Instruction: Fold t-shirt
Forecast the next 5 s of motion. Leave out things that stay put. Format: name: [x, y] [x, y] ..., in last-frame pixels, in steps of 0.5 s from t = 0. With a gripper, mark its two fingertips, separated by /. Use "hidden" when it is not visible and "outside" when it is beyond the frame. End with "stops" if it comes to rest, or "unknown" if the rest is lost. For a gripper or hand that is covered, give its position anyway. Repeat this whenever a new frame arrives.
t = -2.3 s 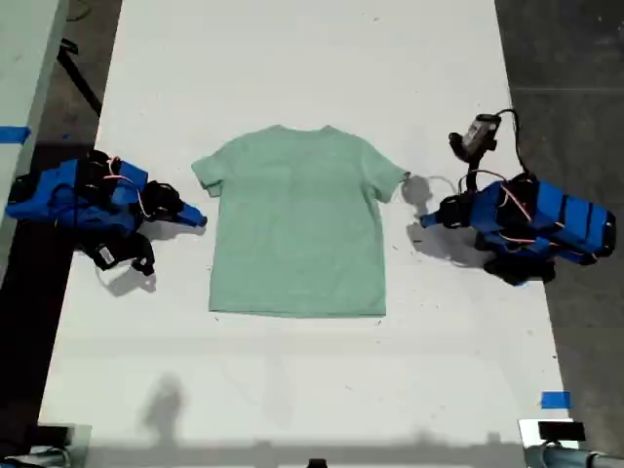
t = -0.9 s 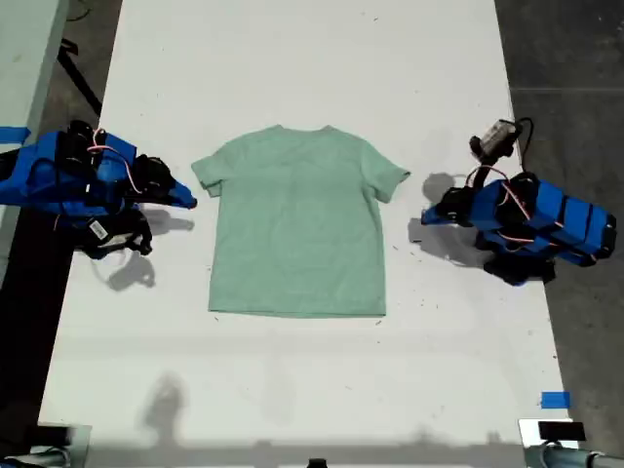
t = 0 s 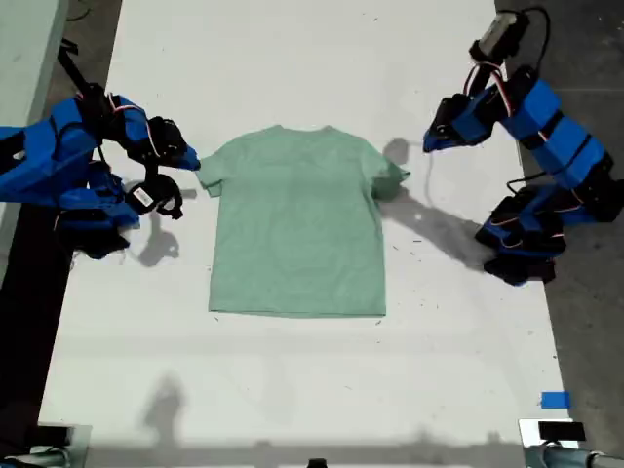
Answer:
green t-shirt: [299, 220] [299, 220] [299, 220] [306, 220] [312, 220] [313, 221] [308, 222] stops
robot's left gripper: [195, 167]/[195, 167] [195, 167]/[195, 167] [195, 166]/[195, 166] [194, 164]/[194, 164] [194, 164]/[194, 164] [194, 164]/[194, 164] [194, 164]/[194, 164] [194, 164]/[194, 164] [194, 165]/[194, 165] [194, 163]/[194, 163] [209, 138]/[223, 137]
robot's right gripper: [429, 146]/[429, 146] [427, 159]/[403, 151] [423, 177]/[402, 168] [414, 181]/[396, 173] [419, 168]/[418, 168] [408, 152]/[407, 152] [358, 144]/[357, 144] [332, 162]/[331, 162] [333, 152]/[311, 147] [385, 146]/[380, 145] [420, 177]/[420, 177]

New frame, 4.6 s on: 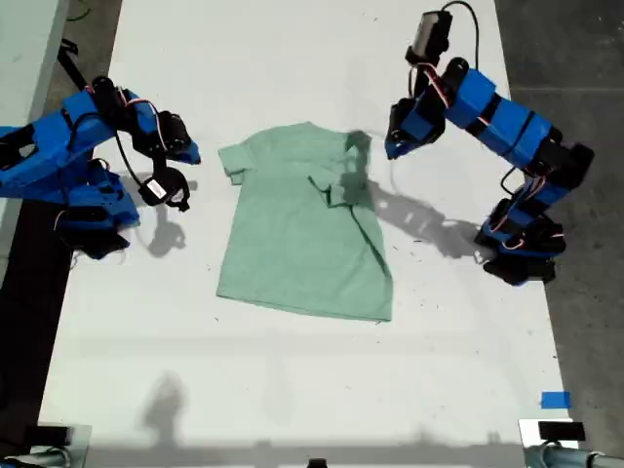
green t-shirt: [305, 223] [305, 223] [305, 223] [304, 223] [295, 215] [273, 197] [275, 202] stops
robot's left gripper: [196, 160]/[196, 160] [209, 137]/[227, 136] [213, 146]/[234, 145] [219, 159]/[237, 160] [224, 144]/[225, 144] [224, 110]/[225, 109] [280, 127]/[281, 127] [291, 138]/[299, 138] [268, 122]/[282, 123] [220, 181]/[232, 184] [216, 200]/[227, 205]
robot's right gripper: [396, 155]/[394, 154] [423, 179]/[423, 179] [422, 182]/[422, 182] [424, 184]/[424, 184] [430, 188]/[429, 188] [431, 190]/[431, 190] [430, 195]/[430, 195] [429, 198]/[429, 198] [427, 200]/[427, 200] [391, 219]/[391, 219] [374, 235]/[352, 238]

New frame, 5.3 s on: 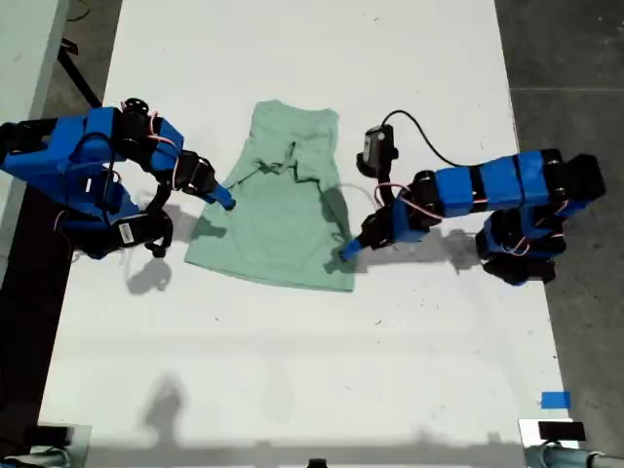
green t-shirt: [277, 203] [277, 203] [278, 202] [286, 204] [297, 207] [291, 207] [285, 207] stops
robot's left gripper: [217, 202]/[228, 206] [215, 204]/[226, 208] [213, 206]/[224, 210] [213, 206]/[224, 210] [215, 208]/[225, 212] [216, 207]/[226, 212] [216, 209]/[226, 213] [217, 211]/[227, 215] [204, 228]/[220, 234] [213, 230]/[228, 236] [216, 237]/[228, 242]
robot's right gripper: [372, 244]/[348, 250] [361, 245]/[340, 251] [359, 244]/[343, 249] [364, 243]/[363, 244] [373, 234]/[372, 234] [327, 235]/[327, 235] [304, 242]/[290, 242] [318, 222]/[298, 222] [359, 220]/[345, 222] [386, 218]/[377, 218] [390, 217]/[383, 217]

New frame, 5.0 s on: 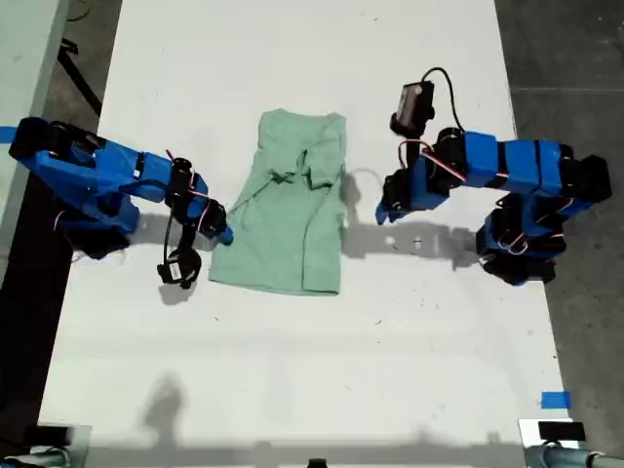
green t-shirt: [285, 207] [279, 207] [285, 207] [291, 207] [291, 207] [291, 207] [291, 207] [291, 207] [287, 226] [284, 228] [287, 206]
robot's left gripper: [216, 237]/[228, 242] [210, 228]/[211, 229] [253, 238]/[254, 238] [276, 244]/[293, 252] [233, 236]/[254, 246] [223, 278]/[242, 288] [240, 280]/[259, 288] [244, 278]/[252, 281] [240, 303]/[242, 303] [242, 286]/[243, 287] [258, 184]/[260, 184]
robot's right gripper: [390, 217]/[383, 217] [393, 218]/[388, 217] [390, 220]/[384, 220] [389, 225]/[384, 224] [381, 243]/[374, 243] [343, 277]/[323, 279] [336, 283]/[317, 285] [330, 284]/[324, 285] [327, 305]/[326, 305] [324, 293]/[322, 294] [326, 200]/[325, 200]

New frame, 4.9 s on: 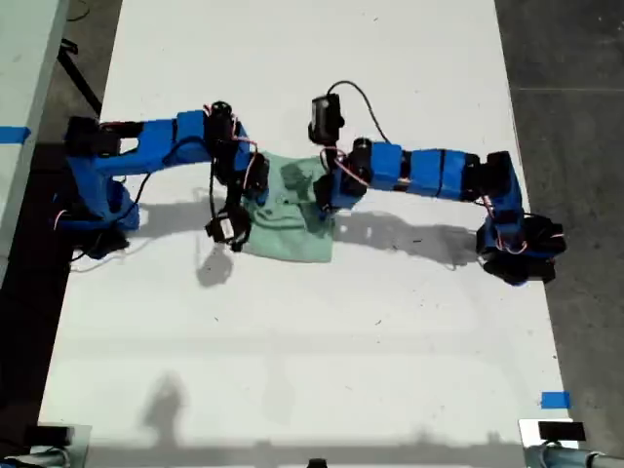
green t-shirt: [288, 208] [287, 199] [289, 186] stops
robot's left gripper: [258, 205]/[260, 205] [259, 175]/[260, 176] [253, 149]/[270, 149] [166, 82]/[180, 74] [175, 159]/[175, 159] [200, 210]/[200, 210] [200, 214]/[200, 214] [199, 214]/[199, 214] [197, 214]/[197, 214] [199, 217]/[205, 214] [197, 229]/[205, 228]
robot's right gripper: [325, 218]/[323, 218] [326, 184]/[324, 184] [336, 154]/[319, 153] [412, 95]/[397, 90] [439, 195]/[439, 195] [424, 225]/[423, 225] [343, 187]/[343, 187] [324, 184]/[324, 184] [321, 145]/[321, 145] [343, 115]/[343, 115] [400, 184]/[400, 184]

